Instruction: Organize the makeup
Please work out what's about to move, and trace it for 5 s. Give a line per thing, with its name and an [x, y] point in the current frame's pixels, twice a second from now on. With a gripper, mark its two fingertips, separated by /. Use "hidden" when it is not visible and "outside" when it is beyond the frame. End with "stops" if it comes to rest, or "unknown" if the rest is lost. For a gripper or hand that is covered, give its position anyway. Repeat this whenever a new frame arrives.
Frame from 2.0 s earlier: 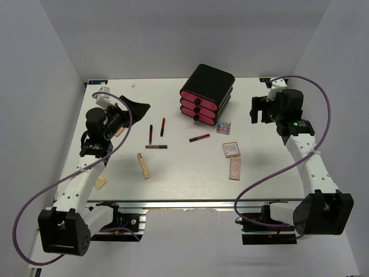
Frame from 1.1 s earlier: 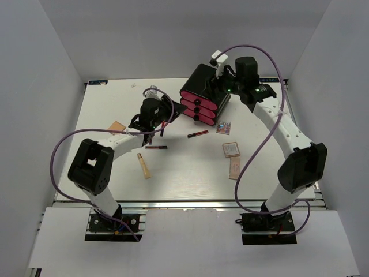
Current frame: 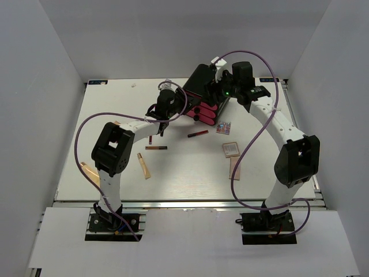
pink drawer with black knob: [199, 100] [198, 102] [196, 107] [195, 108] stops
slim beige tube: [144, 166] [144, 166] [144, 166] [144, 166] [144, 166] [144, 166] [146, 166] [159, 160] [181, 131] [199, 109] [194, 114]
robot's left gripper: [195, 104]/[199, 100] [197, 106]/[200, 103] [190, 119]/[193, 116] [173, 114]/[182, 107] [113, 139]/[121, 128] [91, 140]/[103, 125] [83, 159]/[97, 143] [86, 170]/[98, 155] [86, 180]/[96, 163] [83, 183]/[93, 166] [81, 184]/[92, 169]
robot's right gripper: [201, 99]/[212, 90] [202, 100]/[213, 91] [207, 106]/[219, 97] [209, 122]/[216, 106] [182, 157]/[182, 147] [136, 167]/[148, 158] [144, 162]/[149, 158] [157, 159]/[157, 159] [175, 99]/[176, 98] [190, 110]/[197, 97] [196, 97]/[204, 87]

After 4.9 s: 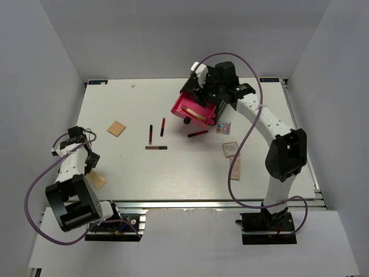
black drawer organizer: [207, 93] [207, 93] [207, 93] [207, 93] [207, 93] [207, 93] [207, 93] [207, 93] [207, 93] [208, 93] [213, 87]
pink drawer with black knob: [193, 110] [193, 110] [193, 110] [193, 110] [193, 110] [193, 110] [193, 111] [192, 112] [192, 113] [194, 113] [201, 104]
slim beige tube: [194, 114] [194, 115] [194, 115] [194, 115] [194, 115] [193, 116] [190, 120] [190, 121] [190, 122] [194, 116] [196, 113]
wide beige tube: [93, 176] [94, 176] [97, 172] [137, 144] [181, 116] [197, 108] [197, 112] [196, 114] [195, 115] [195, 112] [199, 108]
robot's left gripper: [81, 184]/[92, 168] [83, 174]/[93, 164] [88, 170]/[96, 160] [128, 147]/[130, 145] [180, 105]/[181, 102] [190, 104]/[195, 94] [192, 88]/[192, 88] [167, 136]/[167, 136] [177, 133]/[180, 130] [178, 130]/[182, 125] [185, 119]/[189, 114]
robot's right gripper: [193, 101]/[200, 90] [196, 99]/[204, 88] [208, 94]/[218, 84] [219, 89]/[229, 80] [228, 92]/[239, 84] [228, 96]/[239, 89] [225, 104]/[232, 94] [206, 112]/[206, 112] [197, 119]/[197, 119] [195, 114]/[195, 114] [201, 90]/[203, 86]

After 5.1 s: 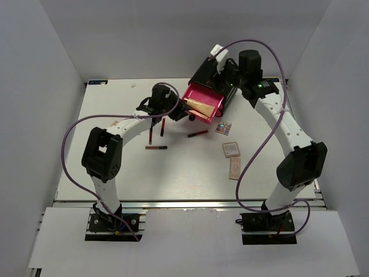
pink drawer with black knob: [202, 102] [202, 100] [201, 100] [201, 100] [201, 99] [201, 93] stops
robot's left gripper: [187, 113]/[192, 108] [189, 108]/[192, 104] [182, 110]/[182, 110] [186, 121]/[188, 120] [194, 114]/[195, 112] [199, 98]/[201, 97] [192, 111]/[196, 107] [190, 106]/[196, 100] [193, 107]/[198, 101] [197, 102]/[199, 99] [193, 108]/[195, 104]
robot's right gripper: [206, 83]/[214, 73] [227, 82]/[240, 78] [238, 60]/[245, 62] [233, 64]/[241, 67] [235, 66]/[239, 68] [233, 69]/[237, 71] [228, 73]/[237, 75] [235, 77]/[244, 80] [239, 81]/[249, 84] [239, 85]/[248, 87] [240, 89]/[249, 84]

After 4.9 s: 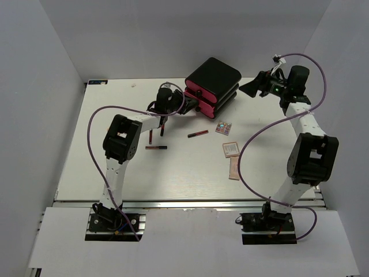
square compact with white label: [231, 149] [231, 149] [231, 149] [231, 149] [232, 149] [233, 149] [205, 126] [194, 109] stops
robot's left gripper: [195, 105]/[197, 102] [187, 114]/[190, 110] [176, 117]/[186, 107] [130, 126]/[142, 113] [121, 135]/[133, 122] [112, 141]/[124, 127] [106, 151]/[116, 135] [107, 147]/[116, 131] [108, 146]/[117, 130] [109, 146]/[118, 130] [107, 137]/[115, 125]
robot's right gripper: [240, 87]/[249, 84] [237, 110]/[247, 103] [221, 148]/[236, 140] [223, 151]/[239, 146] [225, 151]/[240, 148] [226, 150]/[239, 145] [206, 137]/[213, 124] [189, 109]/[198, 97] [197, 111]/[205, 99] [197, 113]/[206, 98] [200, 106]/[204, 100]

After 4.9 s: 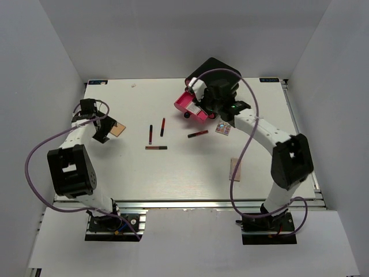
tan square compact: [117, 129] [117, 129] [118, 130] [133, 124] [170, 107] [193, 96] [189, 101] stops
rectangular rose-beige palette: [235, 170] [235, 170] [235, 170] [235, 170] [235, 170] [235, 170] [235, 170] [235, 170] [235, 170] [237, 169] [224, 145]
robot's left gripper: [108, 138]/[115, 127] [109, 134]/[120, 122] [110, 133]/[122, 124] [117, 138]/[128, 130] [174, 108]/[179, 96] [189, 100]/[194, 88] [187, 103]/[194, 87] [169, 87]/[180, 73] [139, 119]/[150, 106] [136, 121]/[147, 108] [135, 125]/[145, 111]
robot's right gripper: [199, 106]/[201, 103] [203, 121]/[213, 107] [208, 120]/[219, 108] [211, 123]/[222, 111] [223, 117]/[223, 117] [231, 118]/[231, 118] [224, 127]/[233, 120] [225, 153]/[237, 148] [228, 168]/[244, 165] [232, 169]/[243, 168] [225, 156]/[232, 152]

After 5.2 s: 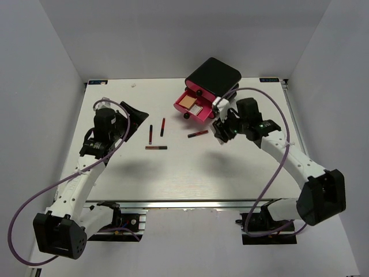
rectangular rose-beige palette: [218, 134] hidden [196, 111] [196, 112] [195, 112] [194, 112] stops
robot's left gripper: [136, 127]/[147, 114] [137, 132]/[147, 120] [137, 135]/[147, 122] [137, 135]/[147, 122] [138, 136]/[148, 124] stops
robot's right gripper: [215, 135]/[220, 127] [190, 106]/[194, 97] [192, 111]/[198, 97] [229, 106]/[236, 102] [226, 139]/[234, 127] [223, 127]/[230, 115] [221, 130]/[227, 117] [221, 130]/[227, 117] [221, 131]/[226, 117] [222, 132]/[225, 117] [224, 139]/[226, 124]

